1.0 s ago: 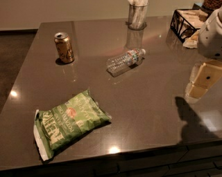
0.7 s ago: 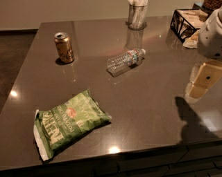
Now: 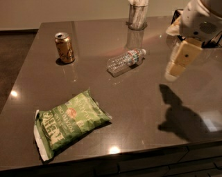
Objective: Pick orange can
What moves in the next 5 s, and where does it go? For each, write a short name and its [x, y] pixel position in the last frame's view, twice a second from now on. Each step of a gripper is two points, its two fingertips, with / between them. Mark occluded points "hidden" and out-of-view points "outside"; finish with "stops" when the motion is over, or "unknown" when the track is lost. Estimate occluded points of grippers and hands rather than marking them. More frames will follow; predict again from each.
orange soda can: [65, 48] [65, 48] [65, 48] [65, 48] [65, 48] [65, 48] [65, 48] [64, 48] [63, 48] [66, 41] [70, 31]
robot gripper: [170, 78]/[167, 32] [145, 62]/[148, 22] [118, 54]/[127, 18] [94, 51]/[110, 18] [77, 52]/[94, 21] [60, 52]/[79, 25] [53, 53]/[72, 28] [52, 52]/[69, 32] [55, 48]/[64, 38] [57, 41]/[67, 31] [63, 30]/[71, 20]

